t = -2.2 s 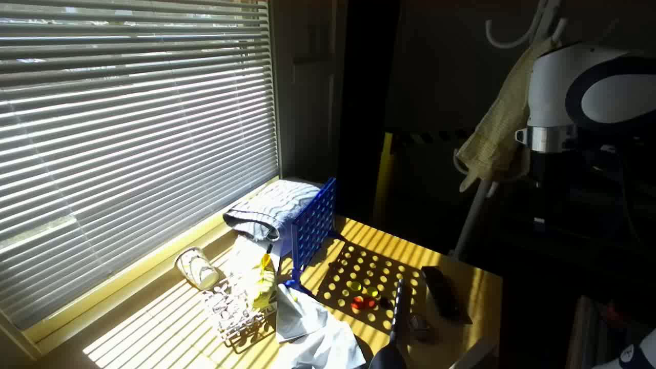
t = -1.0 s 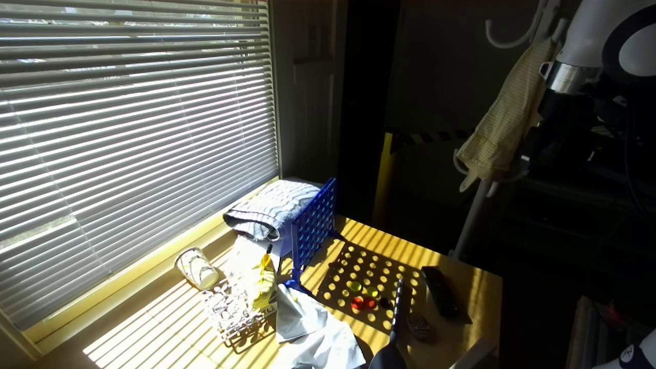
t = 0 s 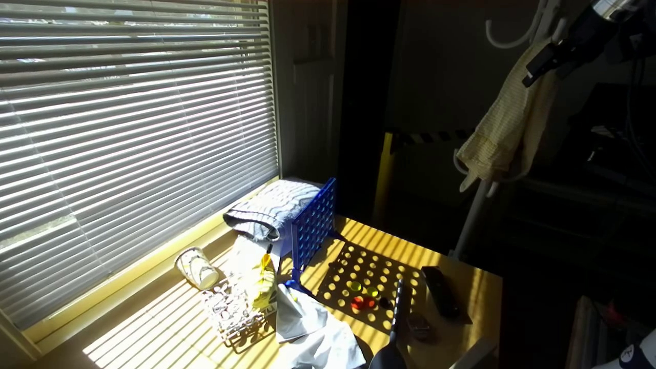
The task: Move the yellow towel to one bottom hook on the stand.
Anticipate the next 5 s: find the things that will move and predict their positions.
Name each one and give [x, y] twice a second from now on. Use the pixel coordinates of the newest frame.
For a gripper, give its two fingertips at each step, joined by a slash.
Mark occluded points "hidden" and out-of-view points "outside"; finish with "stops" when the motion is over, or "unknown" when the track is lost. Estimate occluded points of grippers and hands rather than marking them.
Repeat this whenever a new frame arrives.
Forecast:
black robot gripper: [526, 85]/[548, 80] [536, 69]/[563, 66] [546, 52]/[577, 51] [530, 63]/[563, 60] [509, 78]/[544, 72] [504, 83]/[538, 76] [505, 85]/[532, 79] [510, 83]/[525, 79] [511, 81]/[530, 75] [516, 77]/[526, 74] [518, 79]/[522, 78]

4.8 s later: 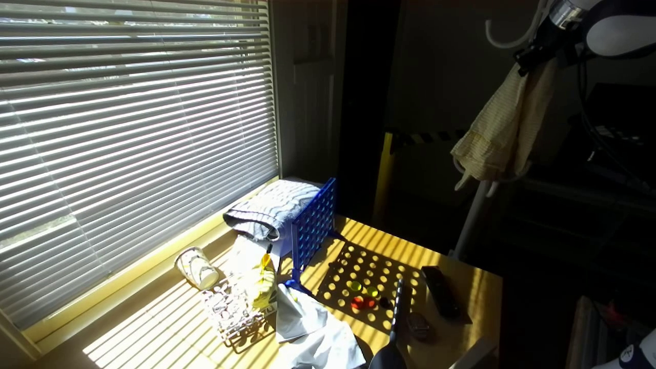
yellow checked towel: [507, 121] [509, 122] [507, 124] [505, 125] [503, 126] [502, 126] [501, 126] [496, 120] [494, 106] [497, 89] [503, 74]
black robot gripper: [520, 75]/[524, 74] [515, 84]/[519, 84] [510, 91]/[514, 91] [505, 100]/[509, 99] [502, 104]/[506, 103] [502, 105]/[506, 104] [499, 99]/[503, 98] [494, 79]/[498, 78] [499, 48]/[503, 47] [503, 26]/[507, 25] outside

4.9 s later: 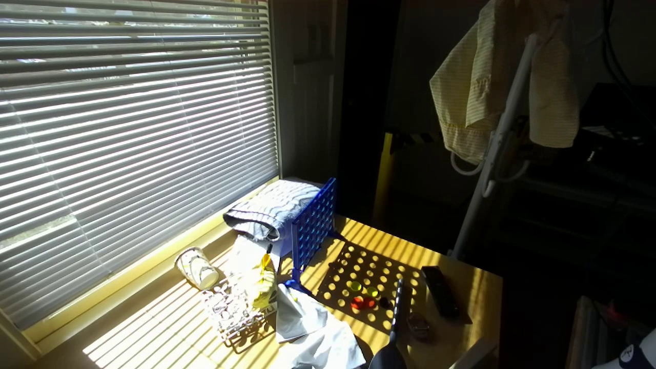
yellow checked towel: [502, 76] [505, 62] [504, 52] [465, 68] [480, 92] [501, 126] [536, 149] [549, 163] [538, 169] [524, 172] [507, 177]
black robot gripper: outside outside outside outside [500, 3]/[504, 3] [521, 34]/[525, 34] [555, 64]/[559, 64] [569, 81]/[573, 82] [556, 89]/[560, 90] [540, 96]/[544, 97] [525, 106]/[529, 107]

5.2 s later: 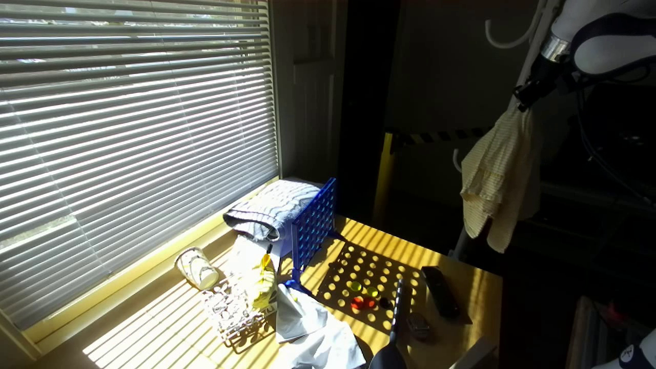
yellow checked towel: [500, 179] [497, 183] [493, 187] [488, 194] [482, 201] [478, 205] [474, 213] [472, 218] [472, 223] stops
black robot gripper: [520, 110]/[524, 111] [514, 116]/[518, 117] [508, 122]/[512, 124] [501, 132]/[505, 133] [493, 142]/[497, 143] [485, 150]/[489, 151] [477, 159]/[481, 160] [474, 168]/[478, 168] [477, 176]/[481, 176] [481, 182]/[485, 182] [479, 182]/[488, 182]

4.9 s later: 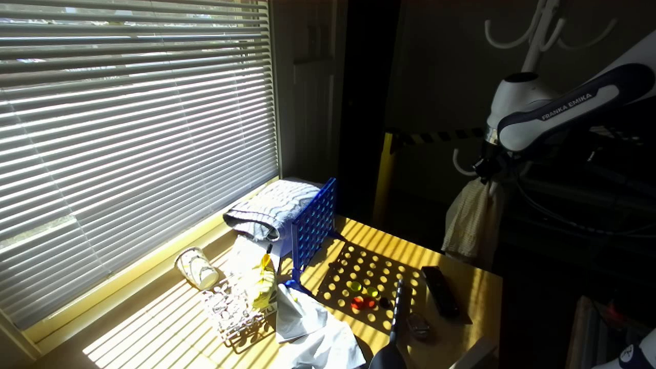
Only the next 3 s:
black robot gripper: [482, 182]/[486, 182] [473, 180]/[493, 181] [466, 174]/[490, 175] [459, 169]/[487, 168] [467, 163]/[487, 158] [479, 157]/[488, 146] [490, 152]/[489, 136]

